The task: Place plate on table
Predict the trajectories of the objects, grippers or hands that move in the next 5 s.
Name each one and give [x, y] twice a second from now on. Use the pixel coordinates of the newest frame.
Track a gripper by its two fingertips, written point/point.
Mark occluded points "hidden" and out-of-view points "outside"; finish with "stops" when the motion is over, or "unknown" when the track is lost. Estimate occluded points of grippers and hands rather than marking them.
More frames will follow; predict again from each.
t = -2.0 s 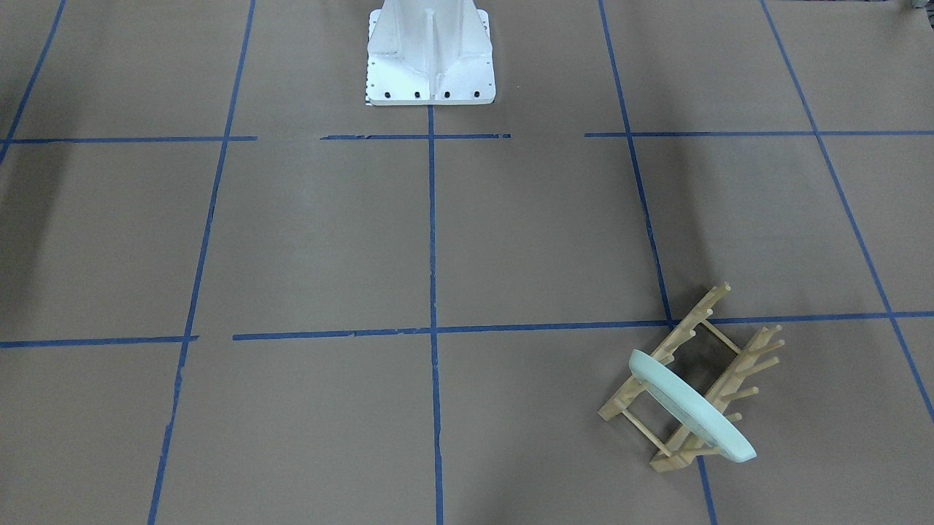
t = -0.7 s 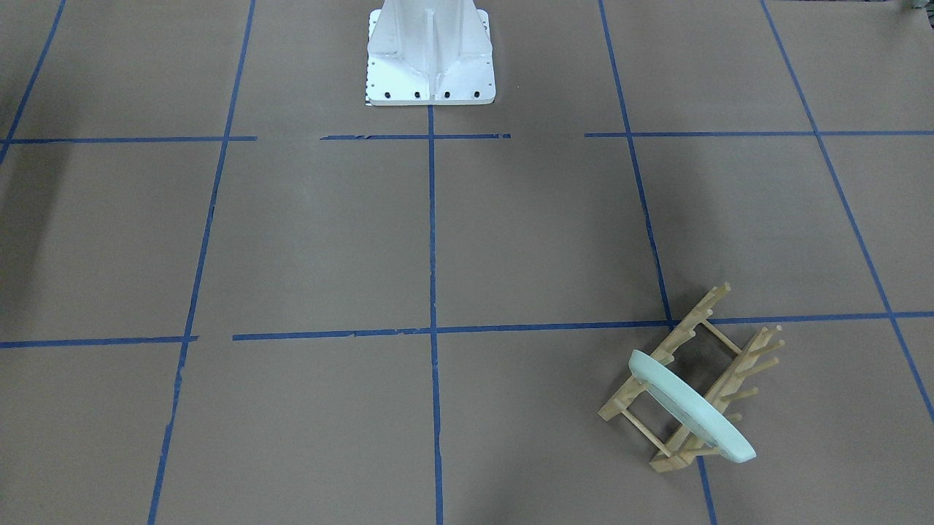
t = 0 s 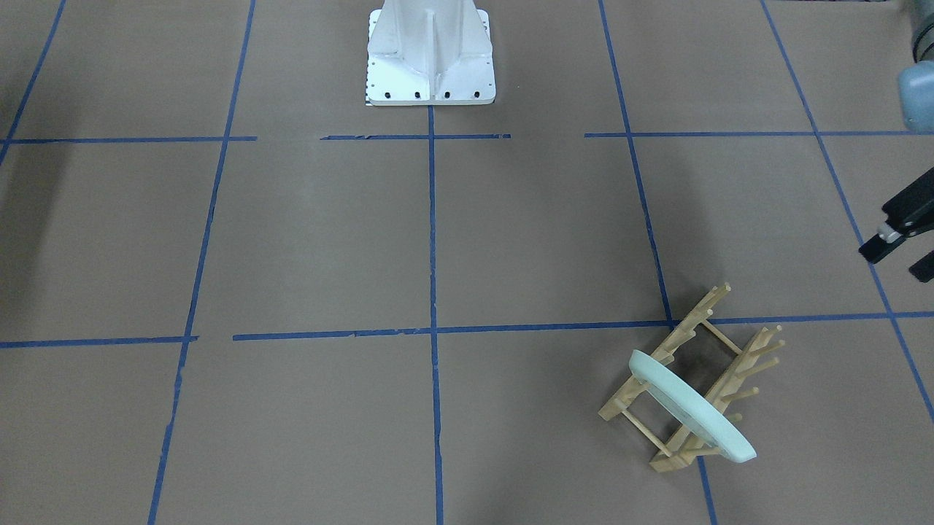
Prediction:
pale green plate: [692, 405] [692, 405] [692, 405] [692, 405] [692, 405] [692, 405] [709, 404] [750, 400] [736, 358] [704, 301] [667, 258]
robot's left gripper: [911, 276]/[864, 258] [769, 311]/[749, 312] [728, 365]/[721, 380] [703, 383]/[693, 400] [694, 392]/[685, 405] [689, 398]/[681, 408] [686, 403]/[683, 407] [746, 401]/[746, 401] [779, 360]/[779, 360] [725, 268]/[724, 267] [572, 233]/[570, 233]

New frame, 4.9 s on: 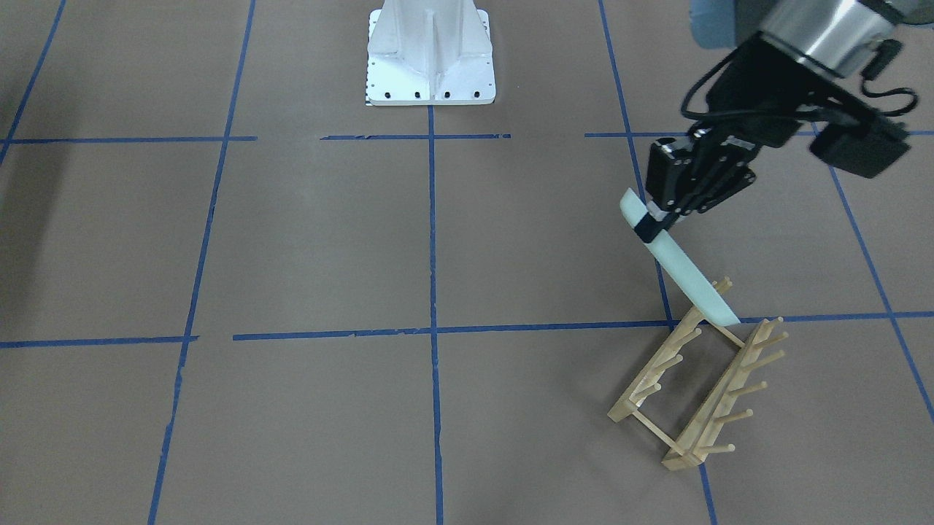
pale green plate: [679, 258] [630, 258] [580, 258] [541, 261] [541, 273] [540, 283] stops
robot's left gripper: [603, 234]/[601, 234] [518, 236]/[516, 236] [499, 243]/[497, 242] [487, 247]/[484, 247] [491, 242]/[462, 235] [544, 237]/[485, 220] [740, 247]/[667, 229] outside/[881, 219] outside outside outside

